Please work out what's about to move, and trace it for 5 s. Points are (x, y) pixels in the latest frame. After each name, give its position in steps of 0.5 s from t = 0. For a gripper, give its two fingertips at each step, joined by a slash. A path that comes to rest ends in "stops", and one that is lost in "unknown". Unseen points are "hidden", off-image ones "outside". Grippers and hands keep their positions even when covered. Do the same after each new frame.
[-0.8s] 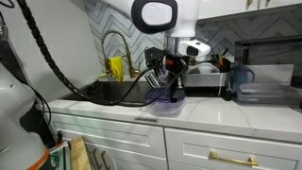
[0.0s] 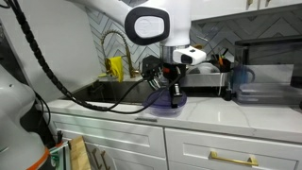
gripper: (174, 108)/(174, 107) (173, 109)/(172, 107) (175, 108)/(173, 100) (174, 93)/(168, 82) (160, 61)/(149, 55) (143, 56)/(132, 50) (144, 57)/(133, 51) (137, 55)/(127, 48) (138, 58)/(128, 51) (140, 61)/(131, 54) (141, 62)/(132, 55)

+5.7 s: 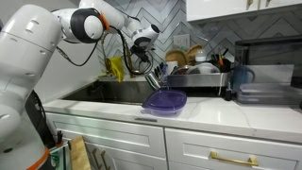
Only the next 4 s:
gripper: (140, 63)/(132, 56) (140, 63)/(132, 56) (140, 63)/(132, 56) (139, 62)/(131, 55) (142, 57)/(133, 51) (144, 48)/(134, 43) (143, 40)/(131, 36) (147, 33)/(133, 33) (143, 27)/(130, 30)

